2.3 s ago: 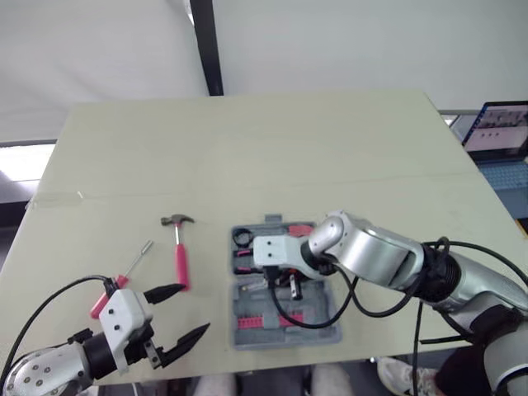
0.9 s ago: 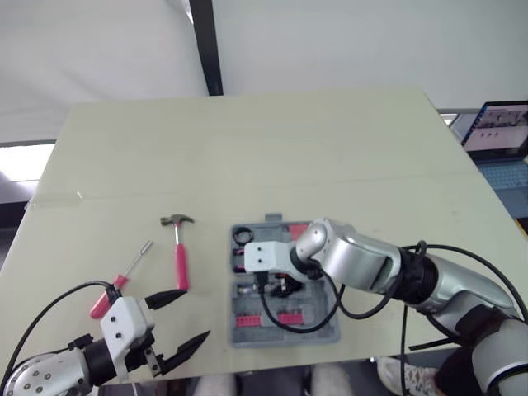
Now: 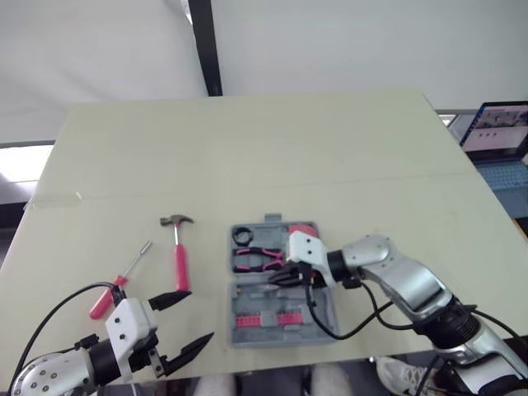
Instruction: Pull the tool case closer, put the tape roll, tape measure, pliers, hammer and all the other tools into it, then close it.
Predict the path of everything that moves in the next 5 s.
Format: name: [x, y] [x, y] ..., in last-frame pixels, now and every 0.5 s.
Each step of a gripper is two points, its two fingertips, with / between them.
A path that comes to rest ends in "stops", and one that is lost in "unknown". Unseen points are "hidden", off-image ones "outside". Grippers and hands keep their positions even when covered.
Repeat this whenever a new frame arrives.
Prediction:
pink-handled screwdriver: [120, 281] [120, 281] [120, 281] [120, 281] [122, 280] [125, 278] [126, 277] [127, 277] stops
left gripper: [192, 292]/[214, 332] [192, 292]/[214, 332] [192, 292]/[214, 332] [192, 292]/[214, 332] [189, 290]/[212, 328] [173, 296]/[200, 328] [156, 304]/[187, 330] [149, 288]/[185, 304] [143, 272]/[183, 278] [139, 256]/[183, 256] [146, 243]/[190, 242]
right gripper: [268, 278]/[269, 282] [265, 284]/[266, 289] [266, 283]/[267, 288] [267, 283]/[268, 288] [286, 275]/[287, 280] [337, 272]/[335, 286] [375, 281]/[368, 309] [376, 272]/[370, 303] [377, 262]/[372, 297] [379, 254]/[373, 293] [380, 250]/[370, 289]

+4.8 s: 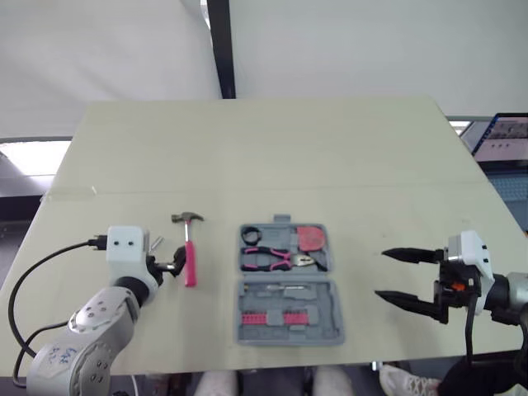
pink-handled hammer: [189, 249] [189, 249] [189, 249] [189, 249] [185, 249] [204, 277] [229, 300] [254, 308] [269, 307] [282, 304] [289, 304]
left gripper: [140, 247]/[185, 246] [155, 236]/[198, 235] [167, 232]/[208, 232] [177, 229]/[203, 226] [186, 229]/[192, 229] [224, 251]/[230, 256] [259, 281]/[263, 289] [285, 294]/[289, 301] [298, 297]/[301, 304] [309, 299]/[309, 305] [313, 300]/[314, 306]
right gripper: [381, 252]/[374, 291] [377, 247]/[365, 285] [380, 244]/[368, 282] [380, 246]/[369, 283] [380, 244]/[369, 281] [377, 252]/[367, 290] [376, 258]/[367, 297] [379, 263]/[372, 303] [382, 267]/[377, 307] [386, 270]/[382, 310] [391, 270]/[387, 311]

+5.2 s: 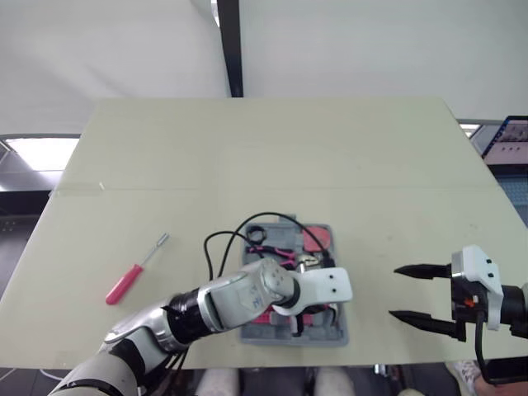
left gripper: [315, 300]/[315, 307] [314, 299]/[314, 307] [318, 295]/[319, 304] [308, 291]/[311, 297] [298, 290]/[300, 294] [297, 294]/[298, 298] [298, 297]/[300, 301] [299, 298]/[301, 302] [304, 299]/[305, 304] [299, 300]/[300, 304] [230, 303]/[249, 316]
right gripper: [394, 271]/[389, 312] [392, 271]/[388, 313] [391, 268]/[386, 310] [391, 265]/[385, 306] [395, 264]/[388, 304] [401, 264]/[394, 305] [406, 265]/[398, 305] [409, 265]/[400, 305] [411, 262]/[403, 302] [407, 257]/[398, 299] [395, 270]/[387, 309]

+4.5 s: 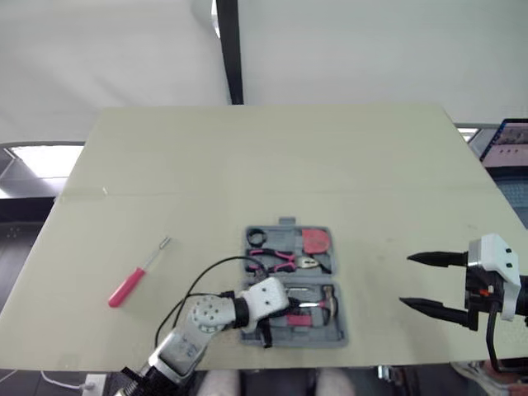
pink-handled screwdriver: [138, 273] [137, 273] [136, 272] [136, 272] [135, 273] [133, 274] [133, 274] [139, 271] [144, 273] [182, 266] [223, 268]
left gripper: [299, 300]/[300, 304] [230, 303]/[249, 316] [173, 308]/[206, 328] [163, 314]/[198, 334] [134, 305]/[171, 322] [98, 283]/[136, 297] [110, 272]/[142, 287] [128, 268]/[155, 283] [142, 271]/[152, 276] [179, 263]/[187, 271] [218, 264]/[225, 275]
right gripper: [407, 257]/[398, 299] [395, 270]/[387, 309] [387, 279]/[378, 316] [382, 266]/[375, 306] [374, 254]/[368, 297] [376, 253]/[369, 295] [385, 253]/[376, 295] [402, 249]/[390, 290] [403, 247]/[392, 289] [397, 250]/[387, 291] [392, 253]/[384, 293]

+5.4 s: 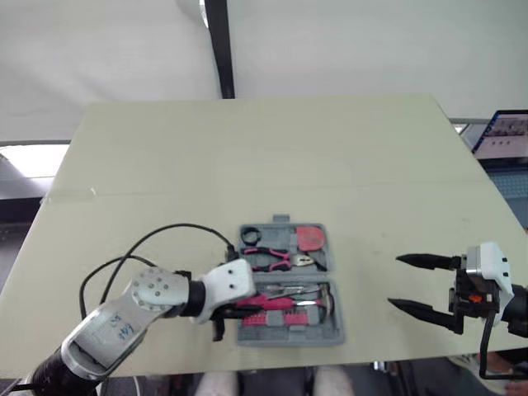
pink-handled screwdriver: [266, 299] [252, 321] [276, 324] [288, 324] [291, 328] [294, 331] stops
left gripper: [257, 296]/[262, 309] [245, 318]/[250, 332] [268, 319]/[271, 333] [281, 318]/[284, 331] [286, 323]/[288, 334] [290, 325]/[291, 336] [290, 320]/[290, 329] [289, 315]/[290, 321] [288, 323]/[289, 327] [284, 330]/[285, 334] [285, 327]/[285, 331]
right gripper: [395, 258]/[387, 299] [397, 257]/[390, 299] [398, 256]/[393, 299] [402, 269]/[403, 319] [402, 271]/[404, 321] [402, 272]/[405, 321] [402, 270]/[404, 319] stops

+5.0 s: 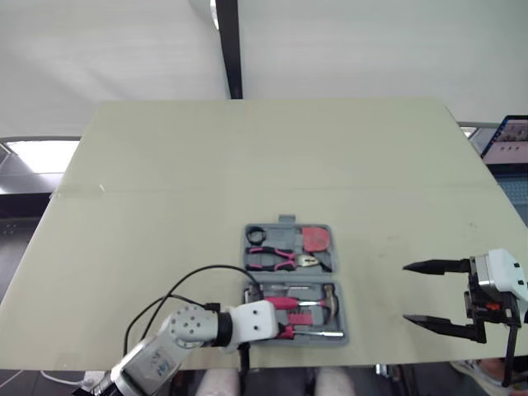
clear voltage tester pen: [279, 288] [279, 288] [279, 288] [279, 288] [278, 288] [276, 288] [276, 288] [276, 288] [276, 288] [277, 294] [278, 306]
pink-handled hammer: [290, 304] [290, 304] [290, 304] [290, 304] [290, 303] [288, 303] [288, 303] [288, 303] [288, 303] [289, 309] [290, 323]
pink-handled screwdriver: [293, 333] [293, 333] [293, 333] [293, 333] [292, 333] [290, 333] [290, 333] [290, 333] [290, 333] [291, 340] [292, 356]
grey tool case: [293, 285] [293, 285] [293, 285] [293, 285] [292, 285] [290, 285] [290, 285] [290, 285] [290, 285] [291, 290] [292, 303]
left gripper: [285, 327]/[285, 331] [288, 324]/[289, 329] [221, 294]/[234, 306] [170, 305]/[198, 320] [174, 301]/[199, 313] [211, 280]/[220, 285] [231, 272]/[234, 275] [240, 273]/[243, 276] [244, 274]/[247, 276] [245, 280]/[248, 282] [245, 292]/[248, 295]
right gripper: [403, 268]/[403, 316] [403, 265]/[403, 313] [386, 269]/[379, 310] [390, 285]/[378, 323] [383, 287]/[375, 314] [366, 278]/[365, 288] [353, 273]/[354, 277] [341, 271]/[342, 275] [329, 274]/[331, 277] [329, 280]/[330, 284] [330, 291]/[332, 295]

